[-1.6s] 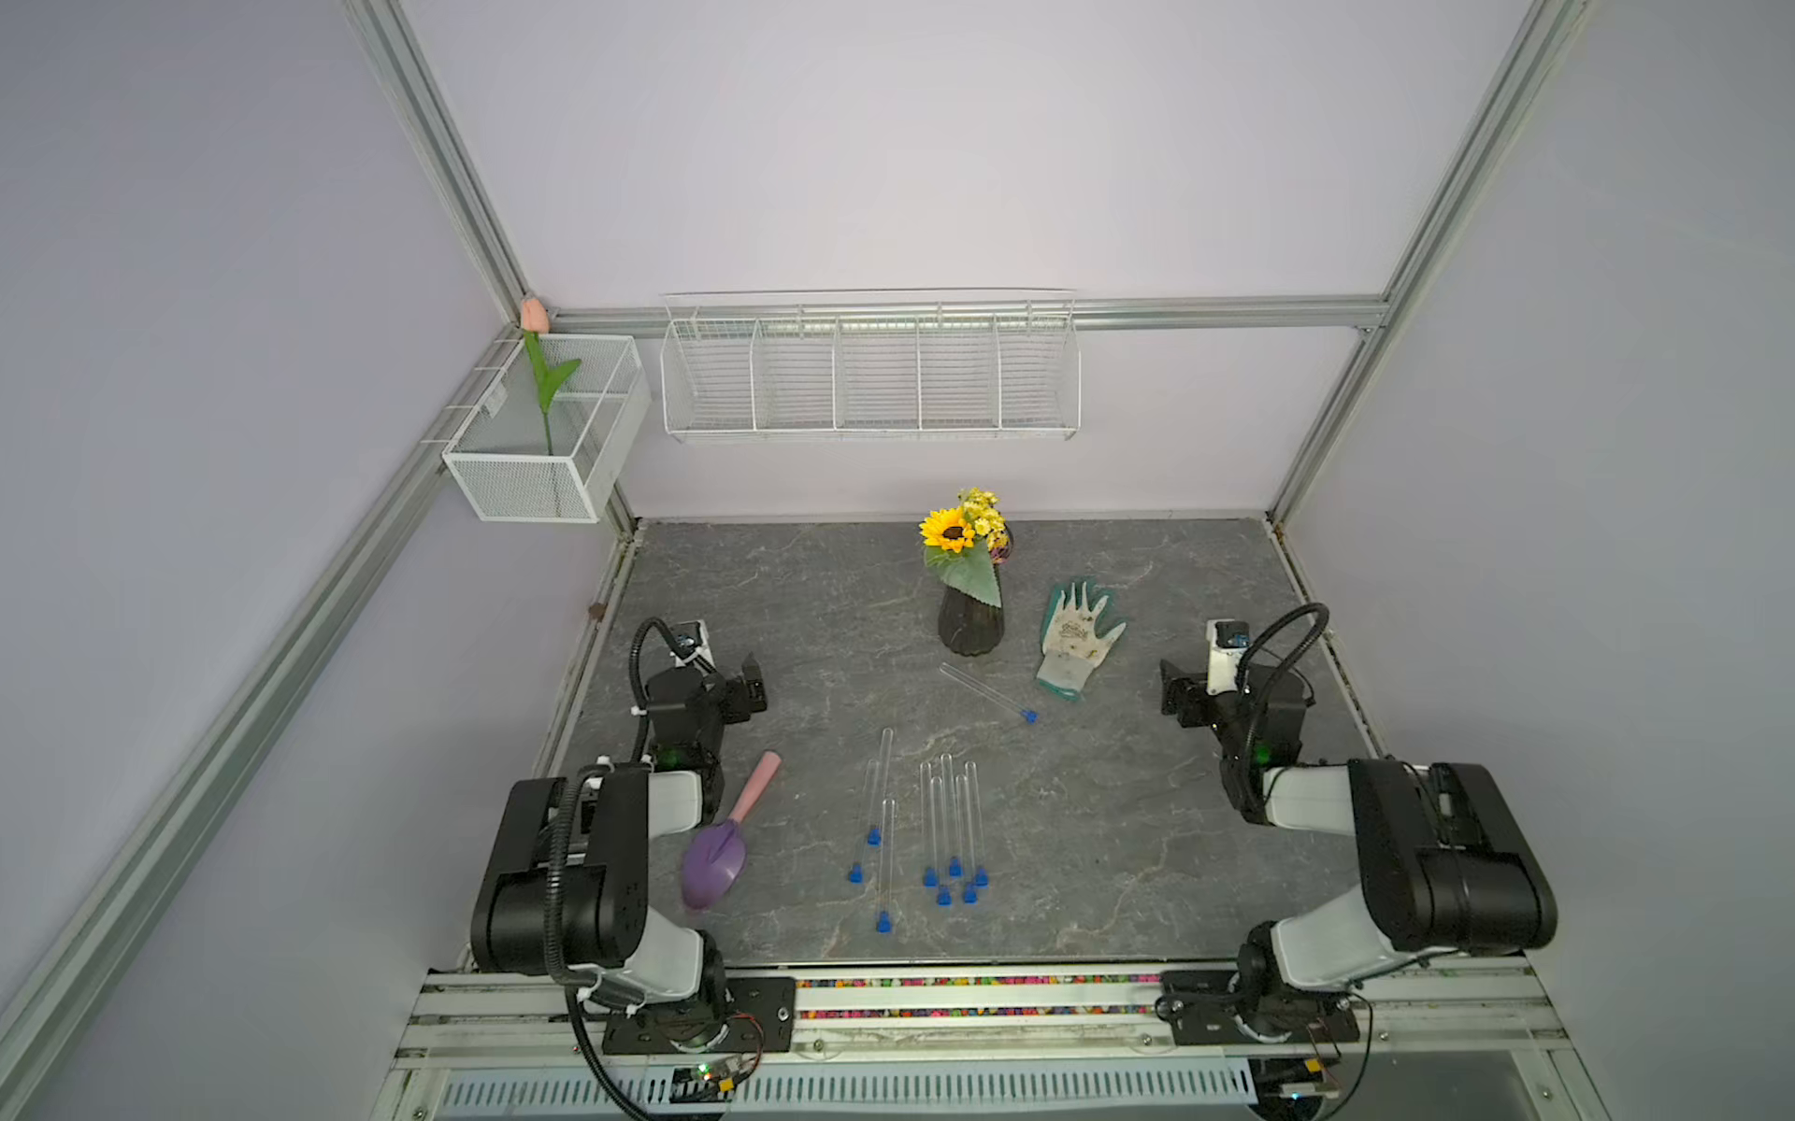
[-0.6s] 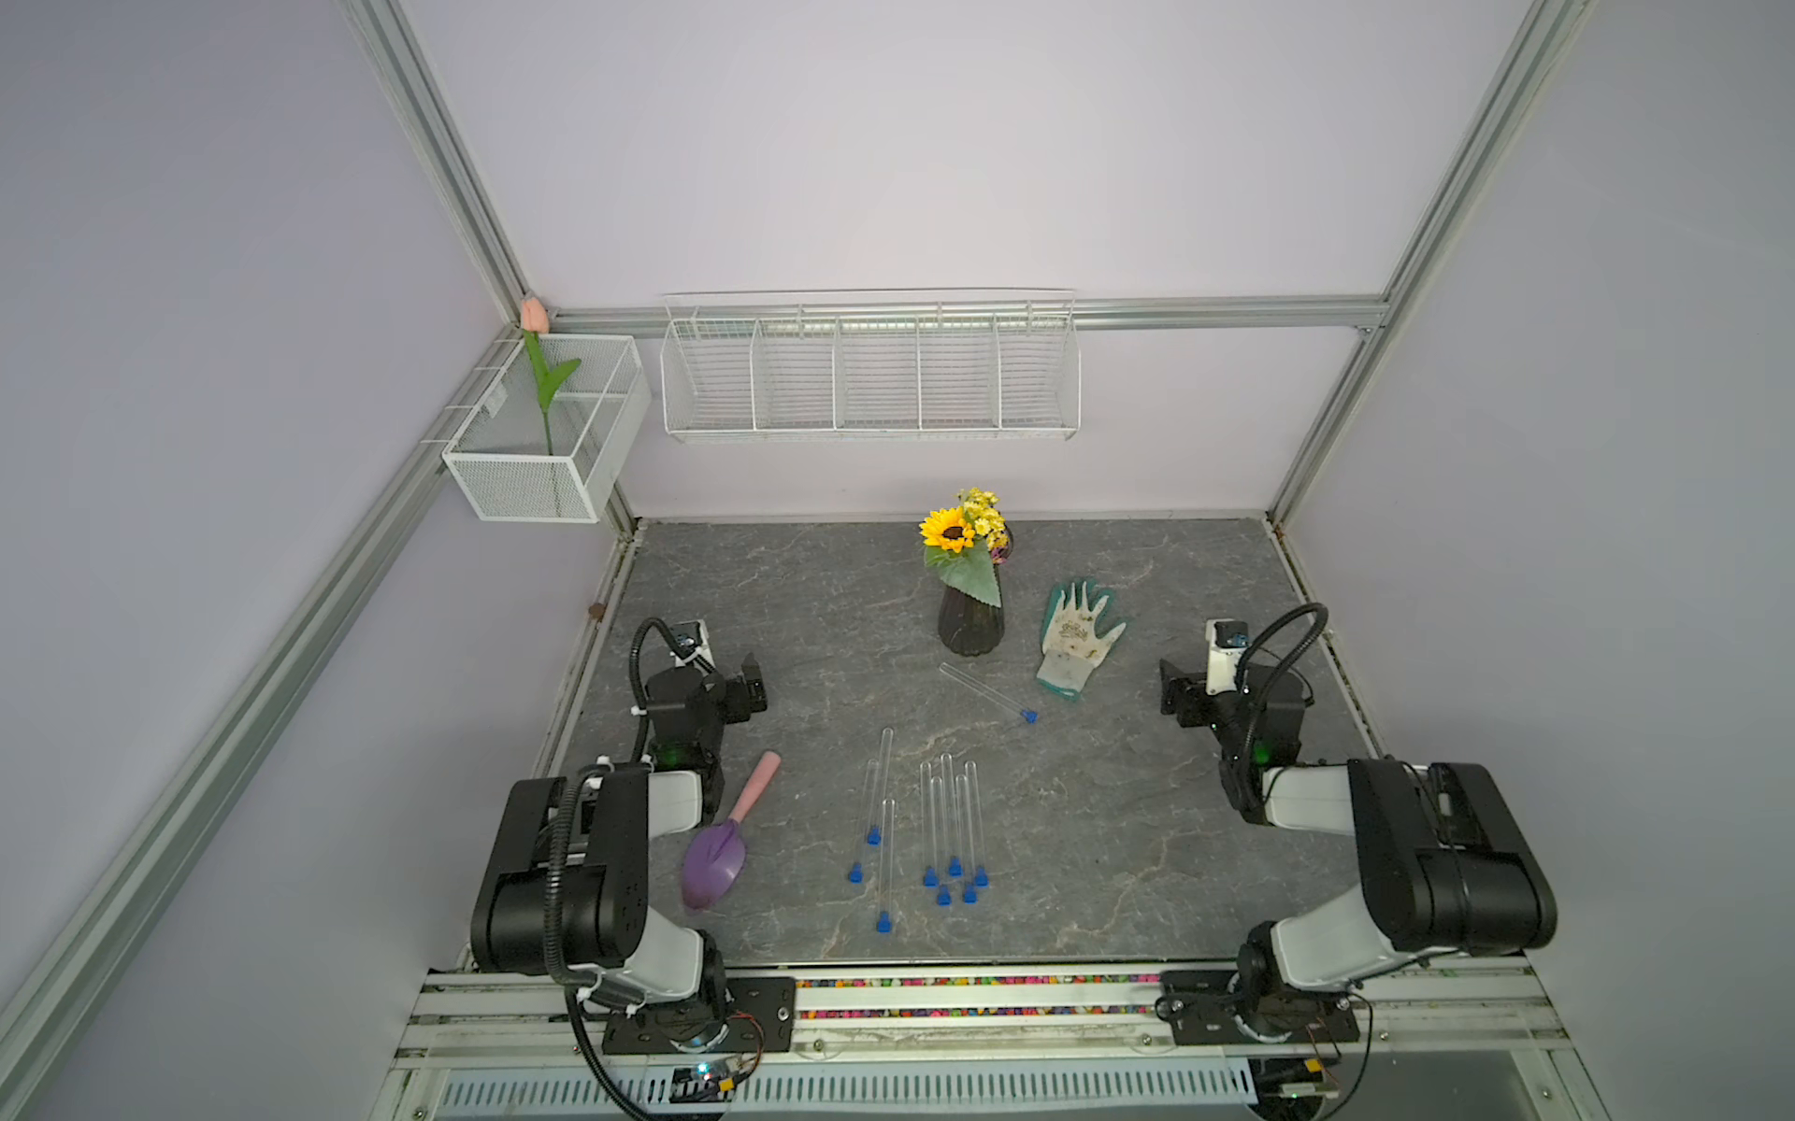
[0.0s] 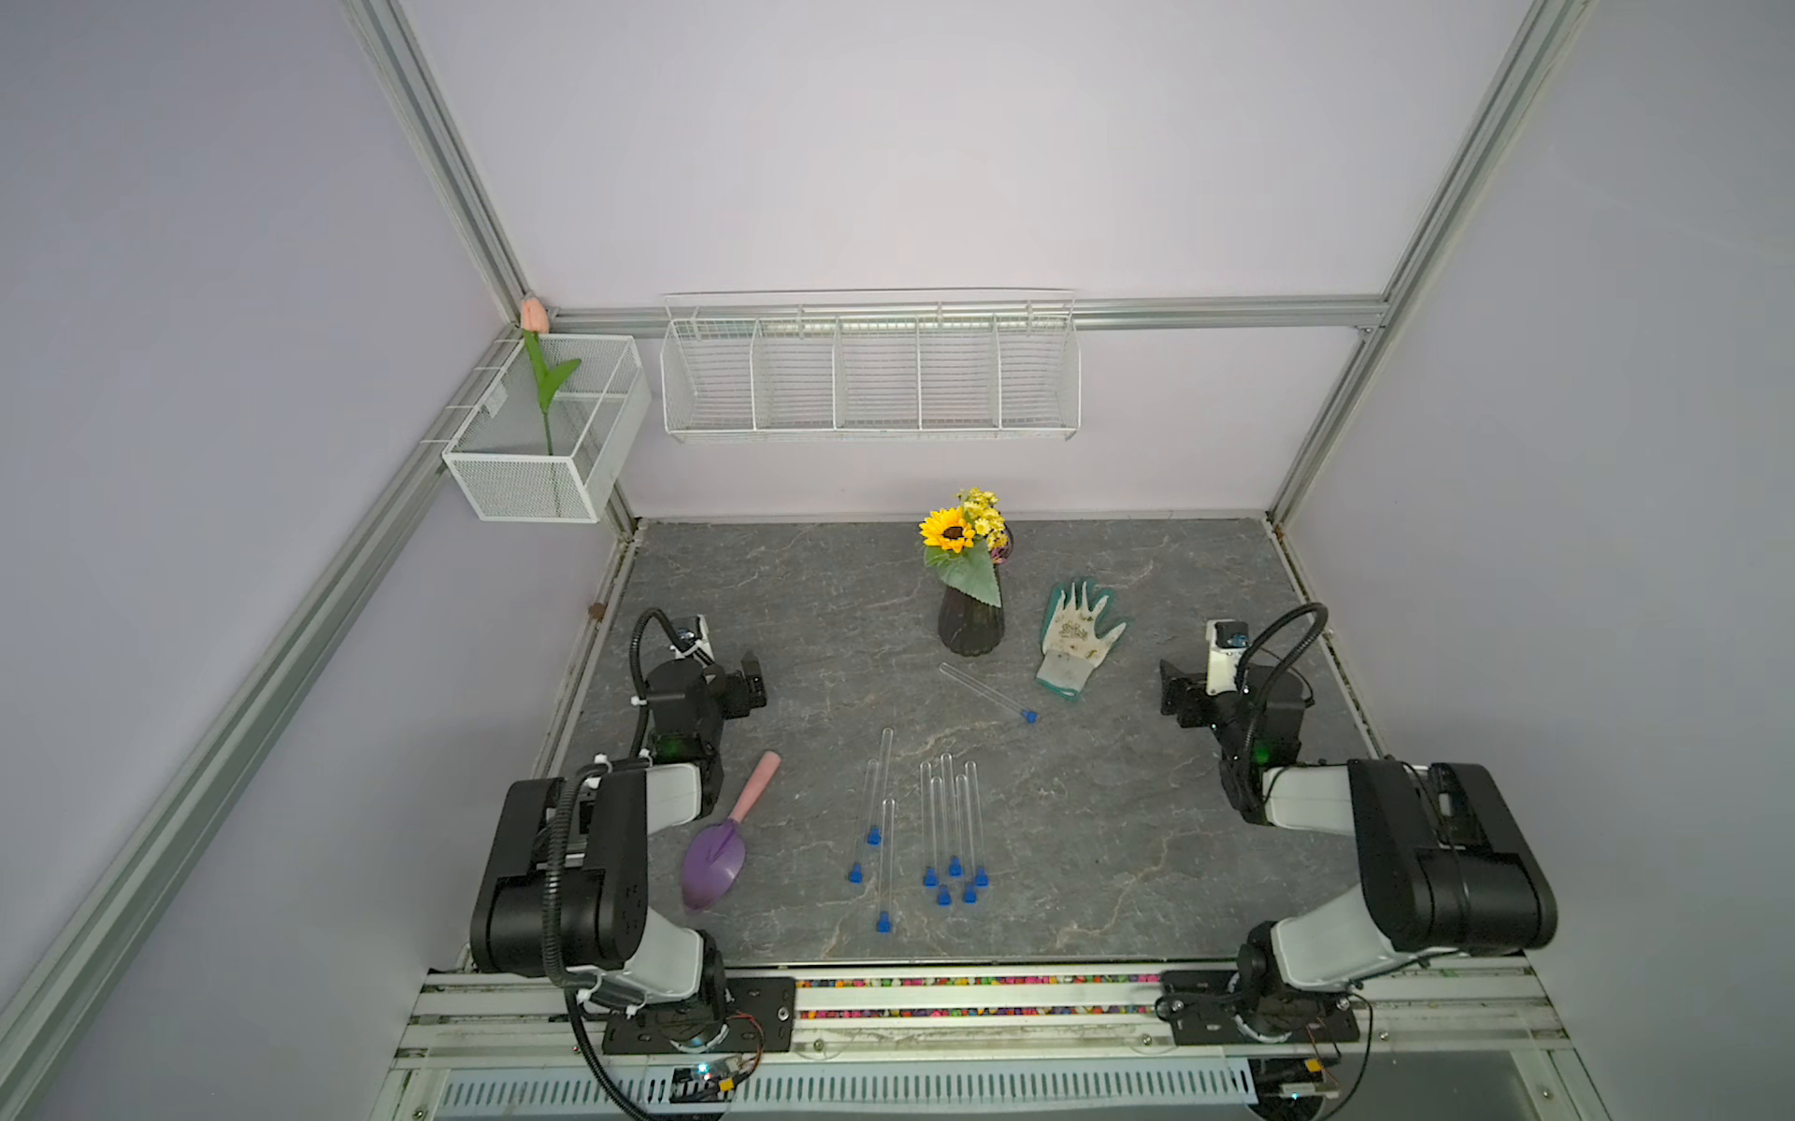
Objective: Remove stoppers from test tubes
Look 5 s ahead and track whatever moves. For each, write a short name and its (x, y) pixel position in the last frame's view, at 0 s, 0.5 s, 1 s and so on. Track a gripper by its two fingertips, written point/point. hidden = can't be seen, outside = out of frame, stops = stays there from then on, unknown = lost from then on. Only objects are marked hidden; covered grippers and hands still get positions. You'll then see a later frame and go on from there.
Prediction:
left gripper: (763, 701)/(754, 661) (757, 675)/(747, 637) (752, 649)/(739, 612) (764, 640)/(751, 603) (803, 655)/(791, 617) (823, 674)/(816, 636) (836, 684)/(831, 648) stops
right gripper: (1164, 709)/(1164, 667) (1169, 680)/(1173, 640) (1175, 651)/(1181, 613) (1167, 640)/(1175, 603) (1139, 655)/(1147, 619) (1091, 682)/(1099, 647) (1034, 711)/(1038, 678) (995, 717)/(992, 686) (994, 715)/(990, 684) (997, 721)/(990, 691) (1002, 728)/(993, 700)

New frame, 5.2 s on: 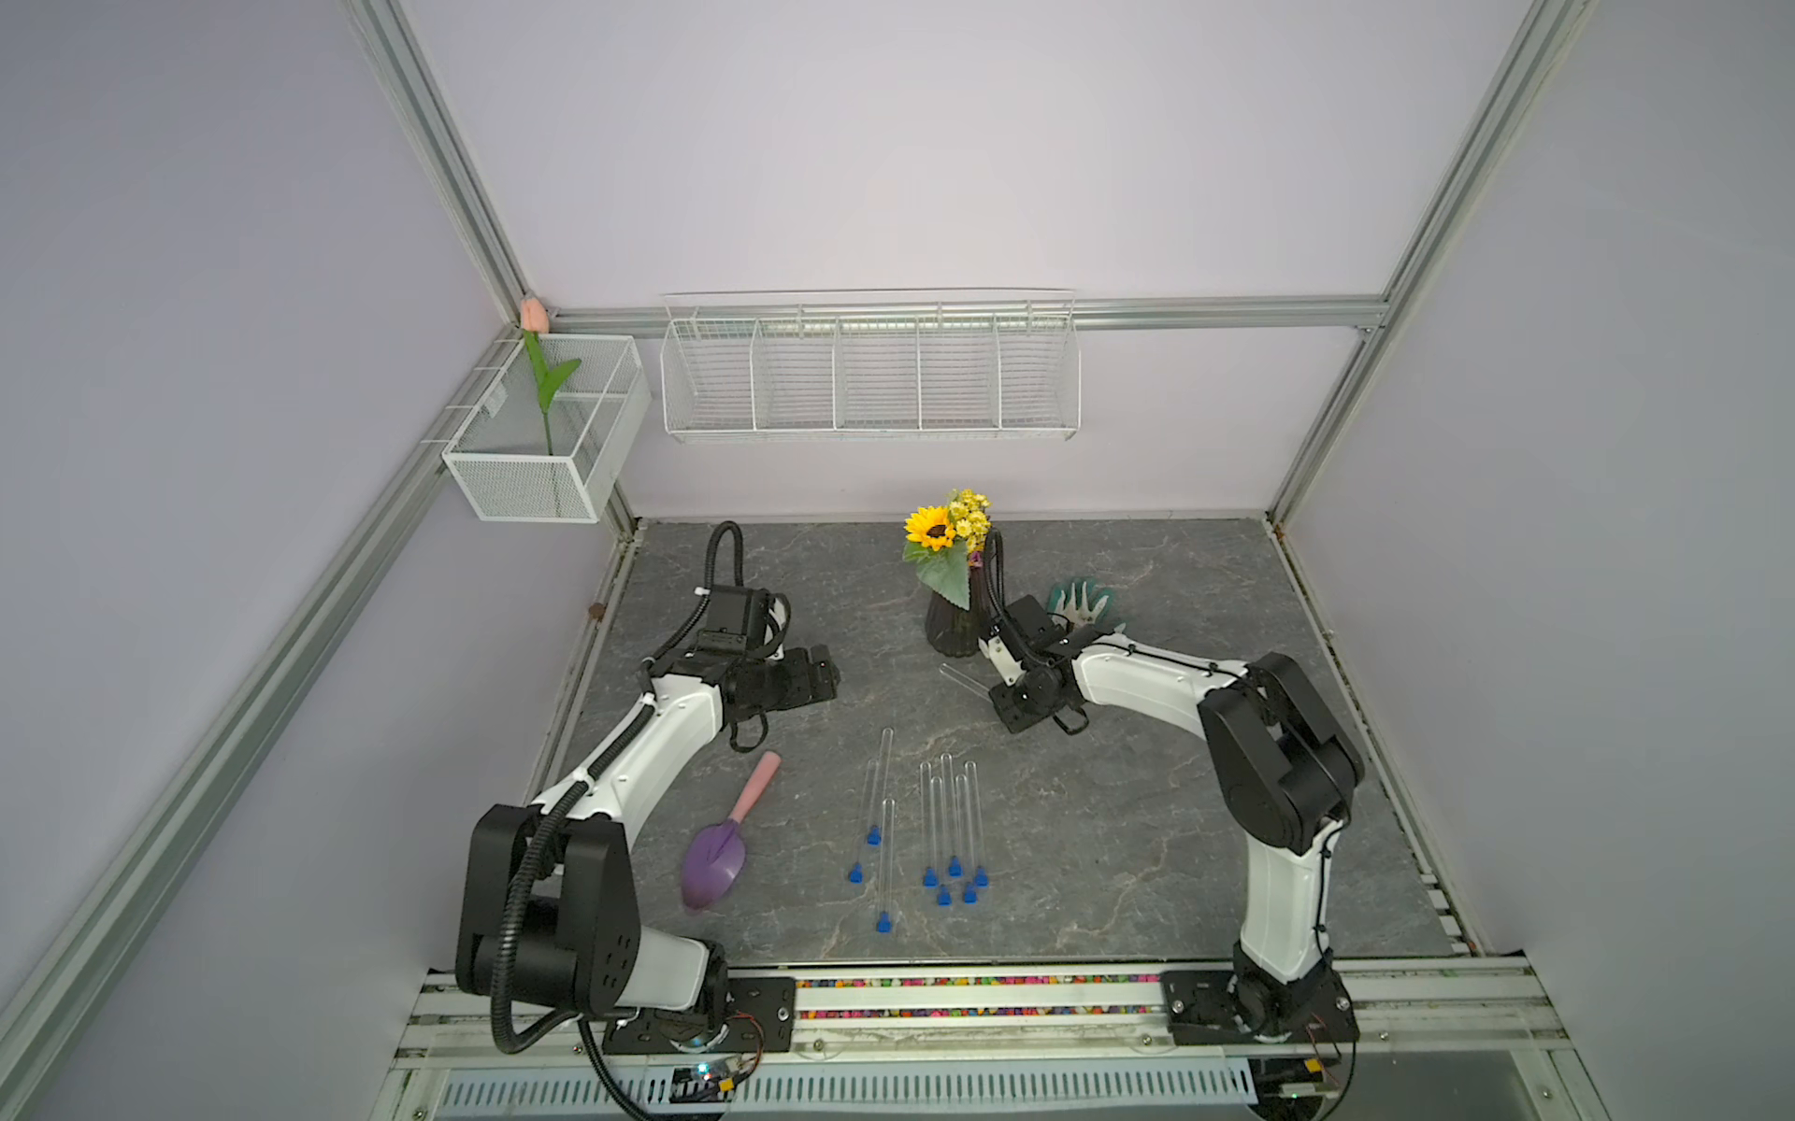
clear test tube: (982, 689) (988, 693) (990, 697) (990, 698) (995, 694) (1000, 692) (1003, 699) (1007, 714) (999, 722) (978, 702) (945, 717)
blue stopper: hidden hidden hidden (1027, 737) (1033, 732) (1038, 730) (1036, 740) (1035, 763) (1024, 776) (1005, 767) (976, 776)
left gripper: (836, 692)/(830, 656) (836, 690)/(830, 654) (846, 681)/(837, 646) (854, 675)/(843, 643) (854, 679)/(844, 646) (853, 681)/(844, 647) (853, 681)/(844, 647) (855, 684)/(847, 650) (884, 686)/(865, 655) (907, 670)/(878, 647) (934, 692)/(912, 659)
right gripper: (1004, 729)/(996, 703) (1014, 741)/(1006, 717) (1018, 740)/(1010, 721) (1015, 730)/(1008, 717) (1016, 724)/(1009, 711) (1020, 725)/(1011, 711) (1021, 731)/(1014, 717) (1018, 747)/(1013, 735) (1010, 759)/(1007, 748) (987, 743)/(986, 734) (954, 751)/(954, 743)

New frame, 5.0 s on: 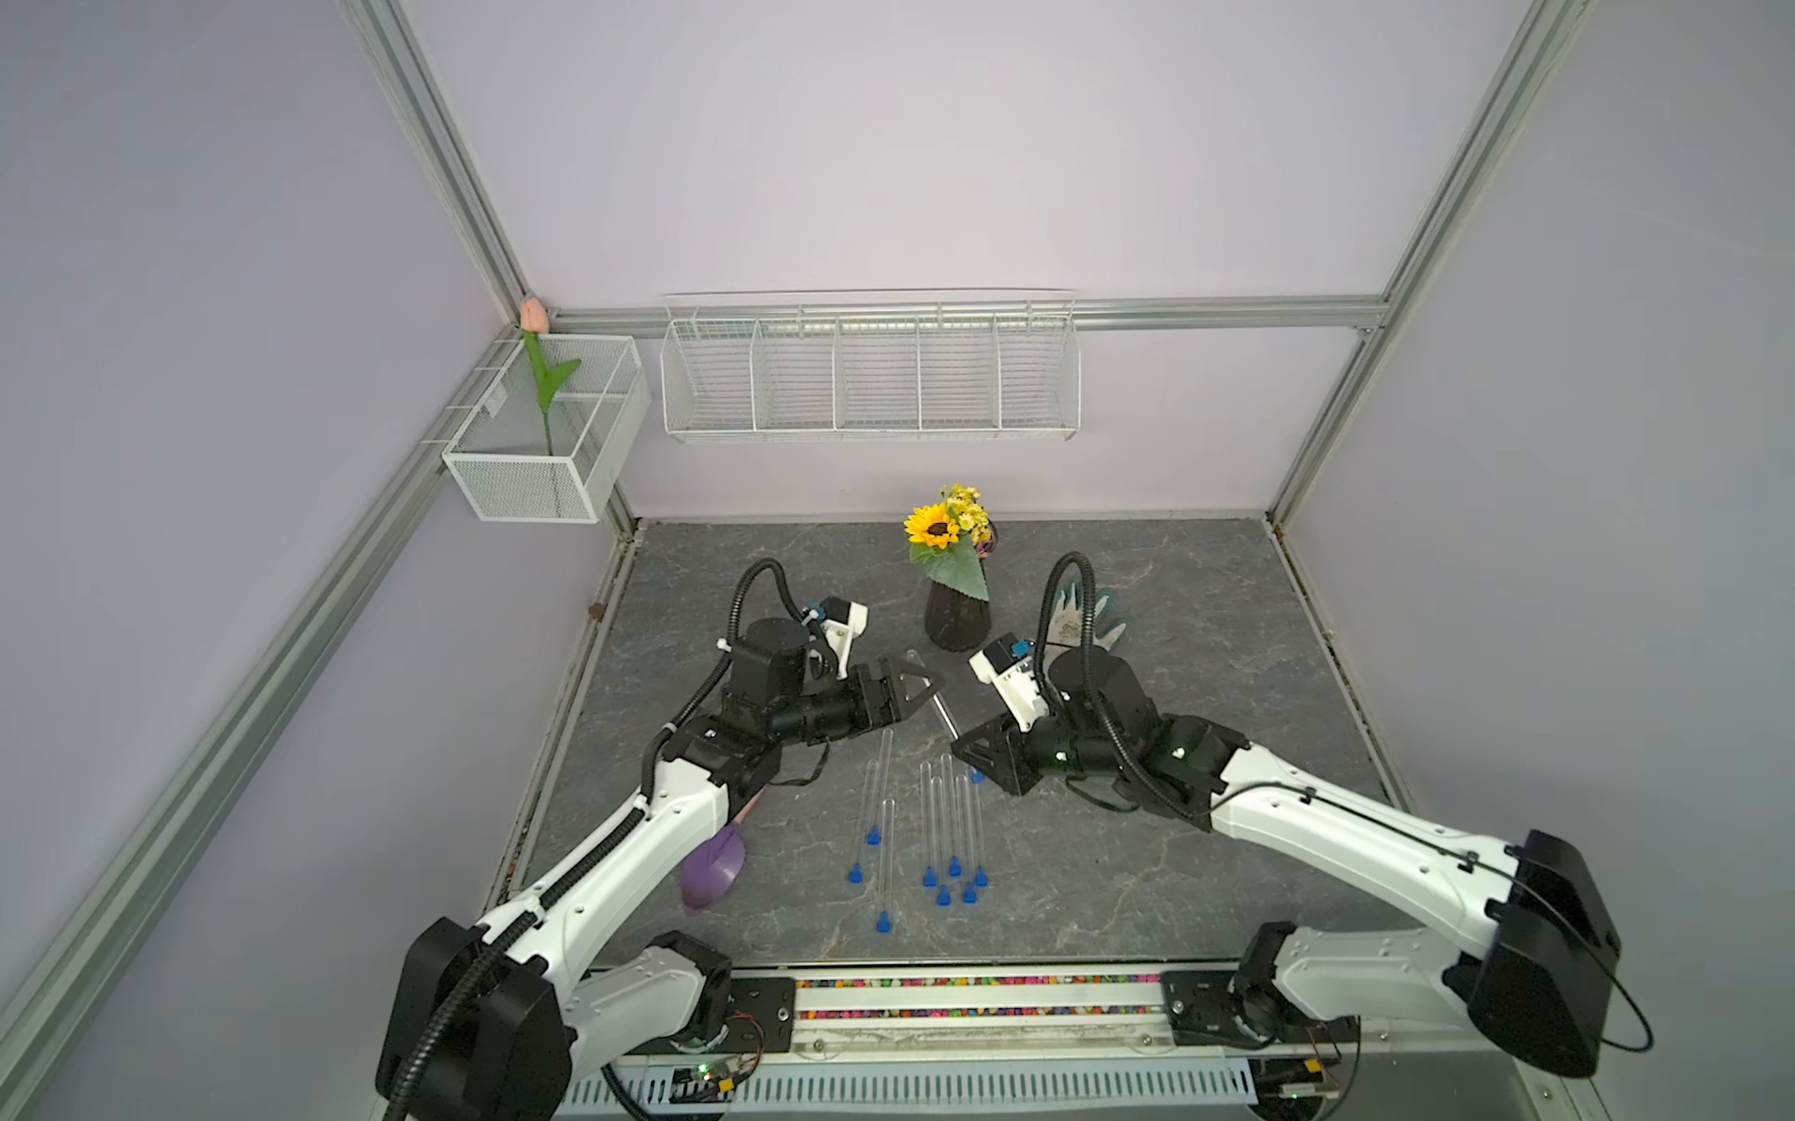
clear test tube: (945, 717) (939, 727) (928, 725) (921, 689) (917, 659) stops
blue stopper: (976, 776) (972, 788) (963, 784) (965, 736) (970, 689) (976, 670) (973, 670) hidden hidden hidden hidden
left gripper: (934, 692)/(912, 659) (924, 690)/(910, 668) (909, 685)/(901, 671) (891, 653)/(887, 640) (869, 633)/(869, 619) stops
right gripper: (954, 751)/(954, 743) (950, 763)/(950, 754) (960, 778)/(948, 755) (1000, 774)/(973, 736) (1013, 751)/(982, 715) (982, 709)/(970, 687) (965, 684)/(965, 667) stops

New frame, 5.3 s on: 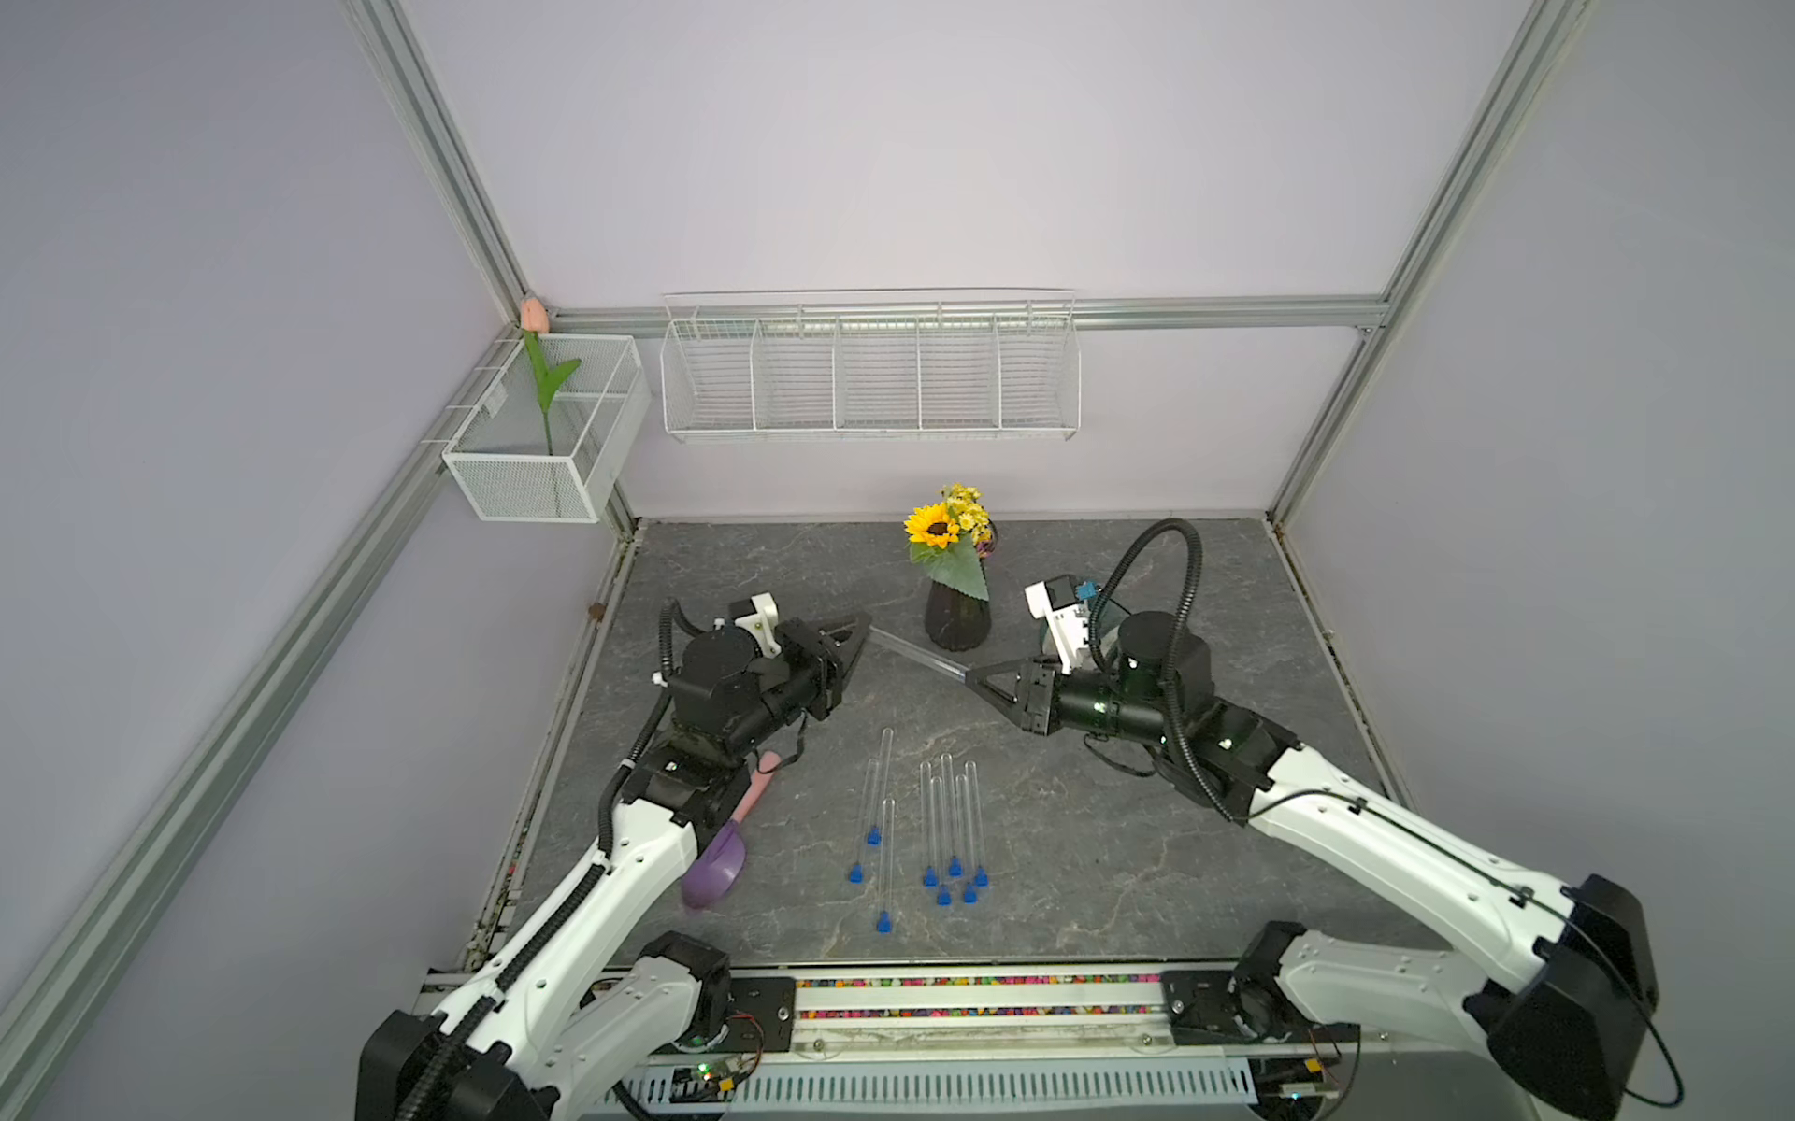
clear test tube: (914, 650) (875, 633) (875, 639) (875, 644) (875, 645) (875, 645) (874, 652) (873, 665) (891, 682) (914, 701) (972, 734)
blue stopper: hidden (931, 653) (931, 660) (931, 667) hidden hidden hidden (923, 701) (952, 712) (988, 726) hidden
left gripper: (867, 628)/(867, 614) (825, 619)/(825, 605) (826, 625)/(827, 611) (827, 630)/(830, 616) (827, 631)/(830, 617) (829, 631)/(830, 617) (830, 635)/(831, 621) (830, 643)/(833, 629) (852, 660)/(855, 646) (879, 678)/(884, 664) (949, 706)/(958, 694)
right gripper: (965, 681)/(968, 670) (979, 695)/(982, 687) (953, 687)/(959, 674) (927, 679)/(935, 662) (923, 673)/(928, 661) (923, 673)/(928, 661) (920, 685)/(927, 674) (915, 705)/(923, 694) (945, 719)/(954, 708) (984, 732)/(992, 721) (1035, 757)/(1039, 742)

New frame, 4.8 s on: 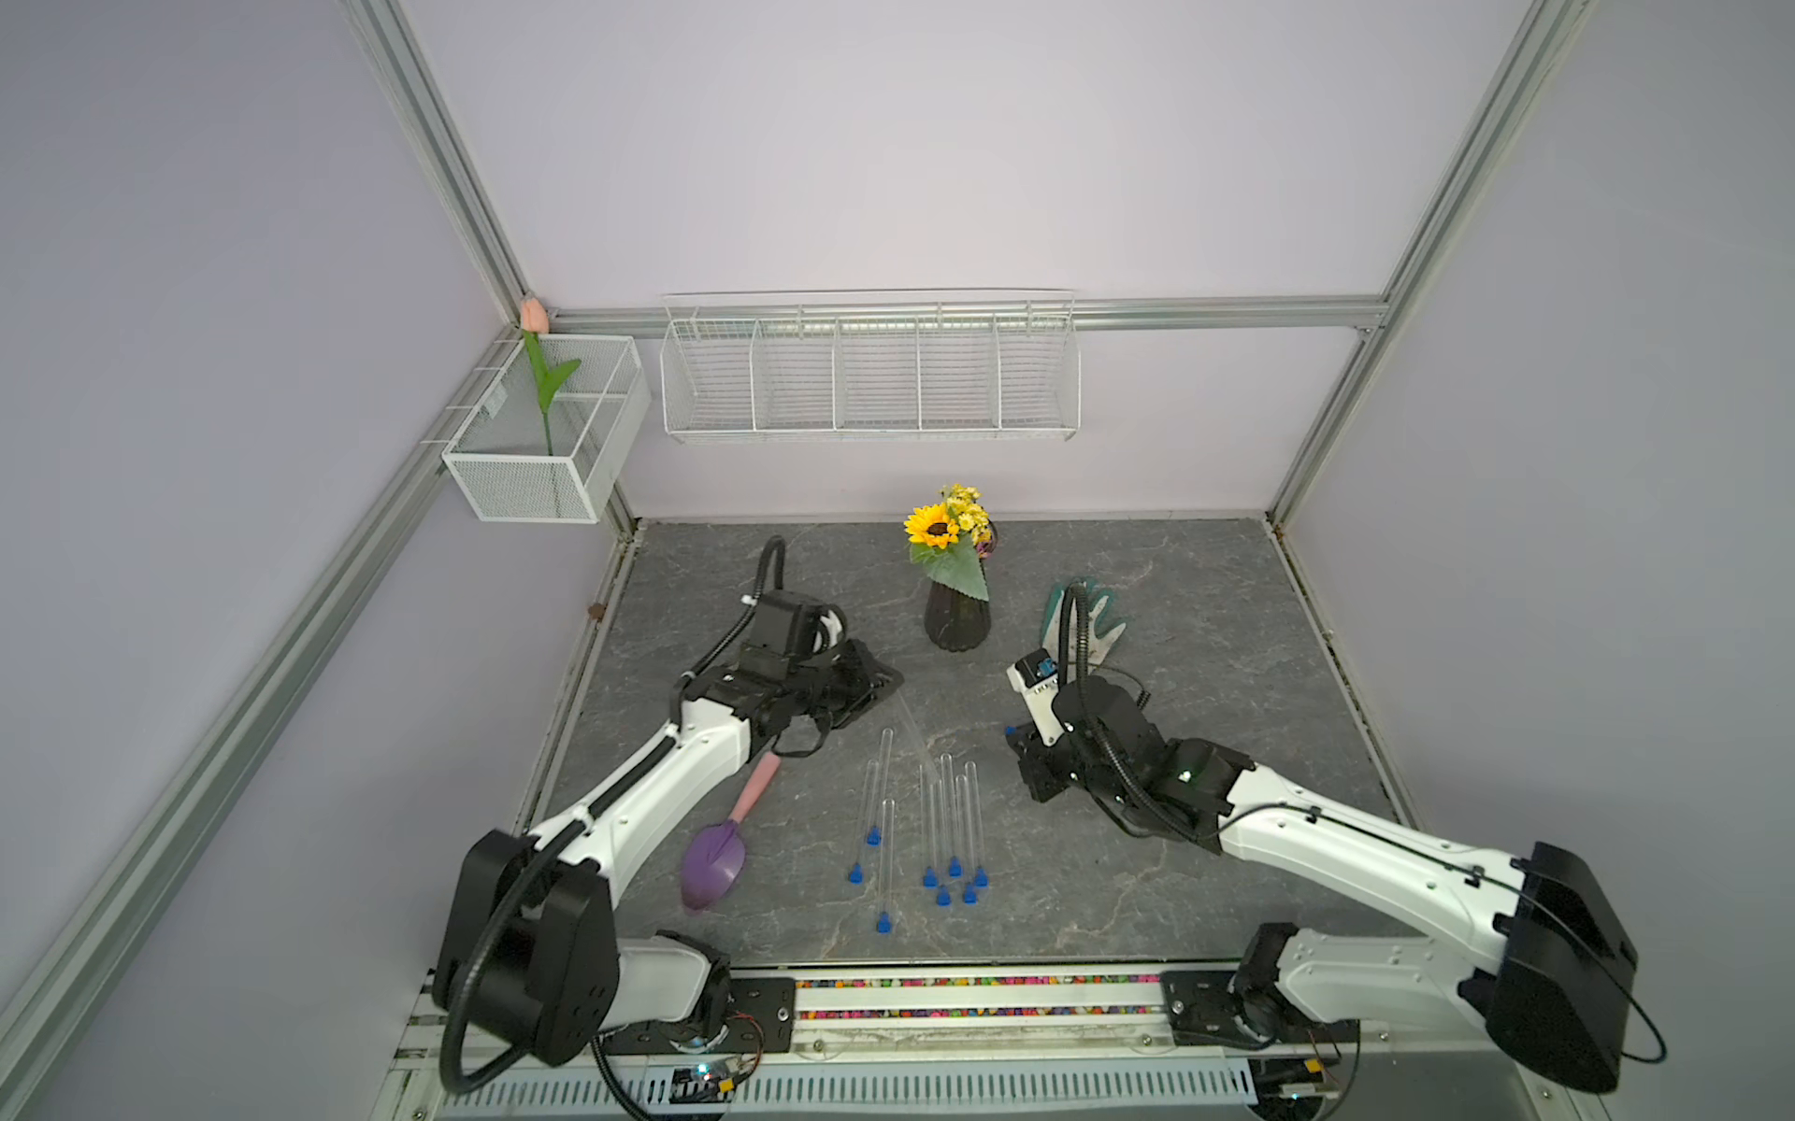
clear test tube: (928, 712) (1012, 751) (1043, 760) (1053, 762) (1055, 762) (1055, 762) (1055, 762) (1055, 762) hidden hidden hidden
blue stopper: (1010, 734) hidden (1052, 796) hidden (1130, 827) (1152, 860) (1136, 914) (1085, 905) (1066, 874) stops
left gripper: (895, 689)/(900, 675) (996, 725)/(1007, 714) (1031, 747)/(1042, 738) (1042, 751)/(1055, 741) (1043, 749)/(1064, 738) (1033, 749)/(1056, 736) (1021, 751)/(1038, 729) (1004, 768)/(1015, 740) (931, 796)/(942, 757) (880, 810)/(886, 766) (873, 813)/(878, 769)
right gripper: (1007, 740)/(1015, 729) (1056, 778)/(1056, 759) (1062, 807)/(1059, 783) (1057, 813)/(1058, 782) (1058, 811)/(1066, 776) (1074, 810)/(1081, 770) (1099, 827)/(1102, 779) (1083, 824)/(1080, 773) (1013, 838)/(999, 793) (973, 843)/(959, 800) (968, 842)/(956, 802)

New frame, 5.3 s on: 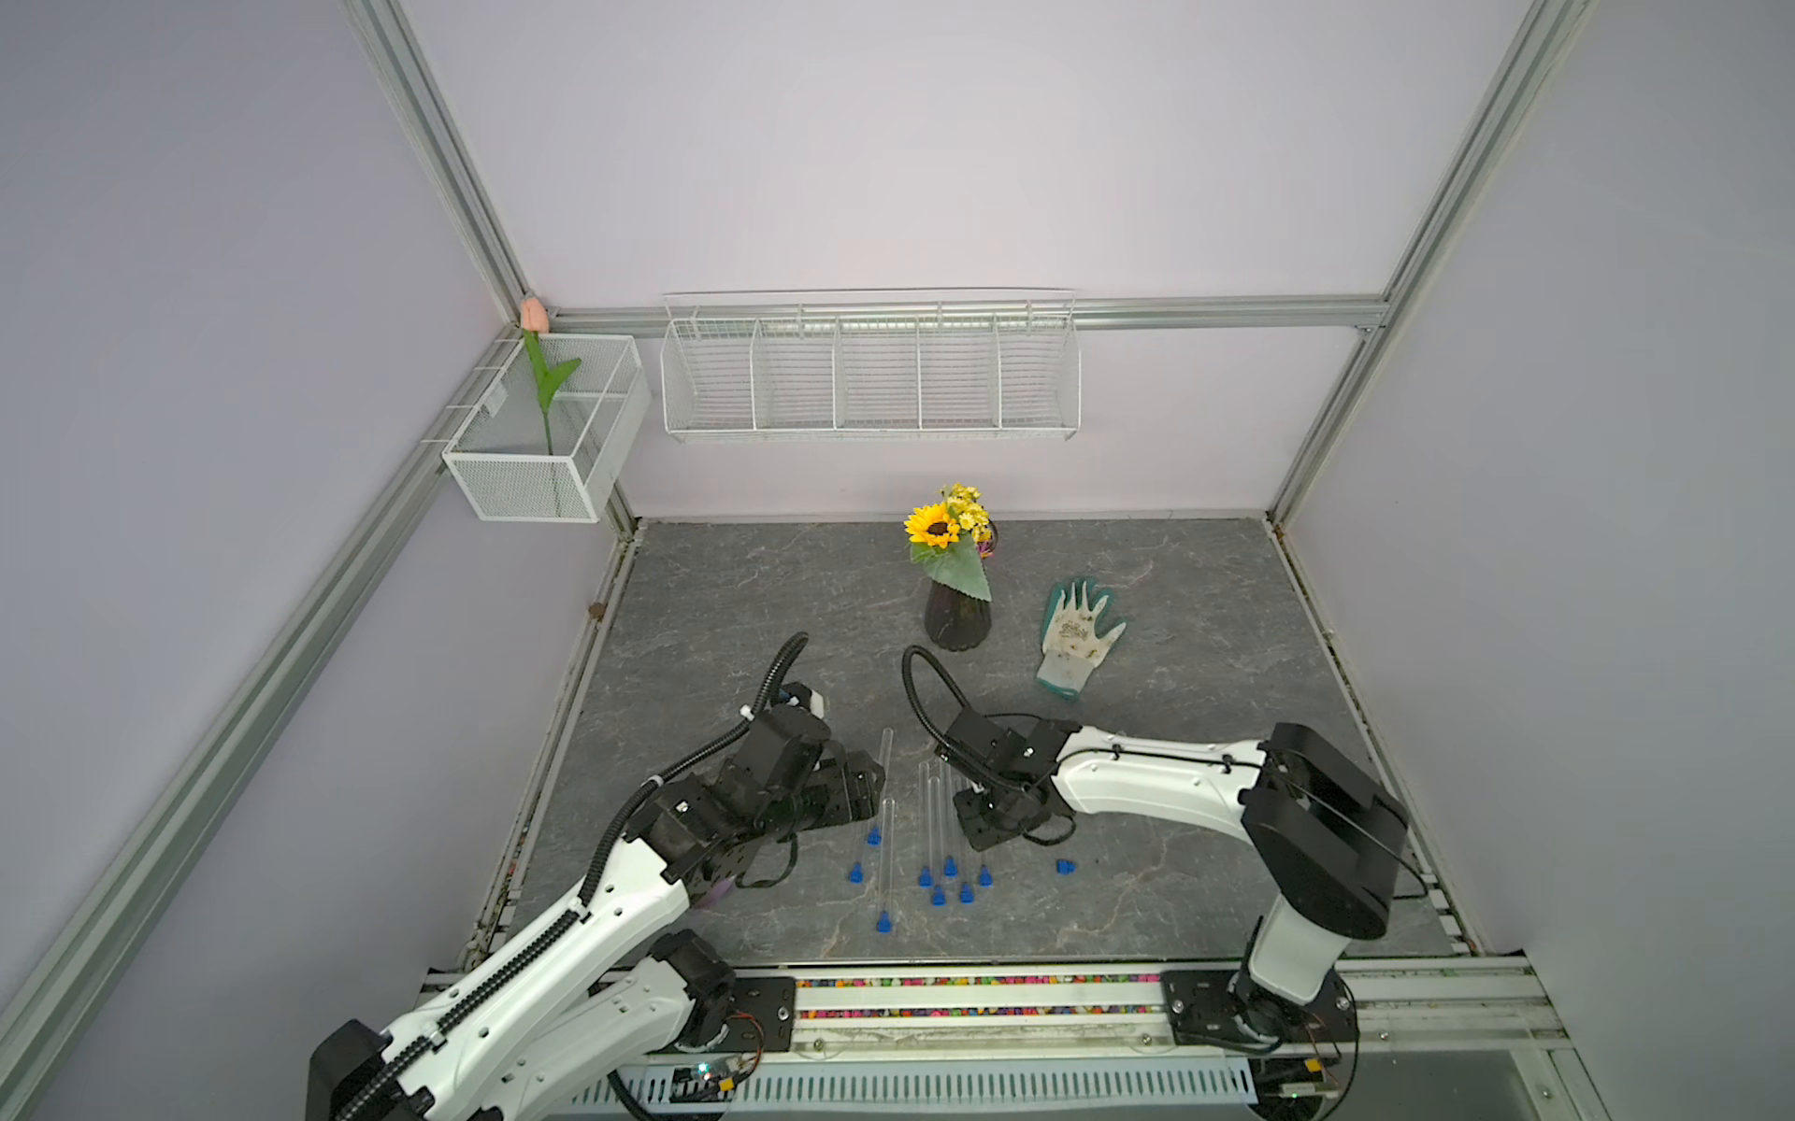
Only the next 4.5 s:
clear test tube with blue stopper: (979, 824) (982, 824) (993, 819) (1003, 813) (1015, 798) (1028, 784) (1039, 776) (1035, 767) (1021, 760) (1014, 762)
left gripper: (875, 813)/(881, 771) (878, 813)/(883, 771) (882, 810)/(888, 771) (889, 808)/(895, 769) (899, 804)/(904, 765) (917, 795)/(924, 757) (954, 779)/(944, 744) (989, 747)/(966, 714) (1014, 715)/(990, 685) (1022, 715)/(996, 688)
right gripper: (970, 841)/(959, 802) (973, 838)/(959, 802) (980, 836)/(966, 802) (991, 831)/(979, 798) (1006, 819)/(996, 789) (1024, 804)/(1016, 780) (1035, 790)/(1030, 773) (1029, 777)/(1028, 765) (1014, 768)/(1015, 757) (1005, 768)/(1008, 757)

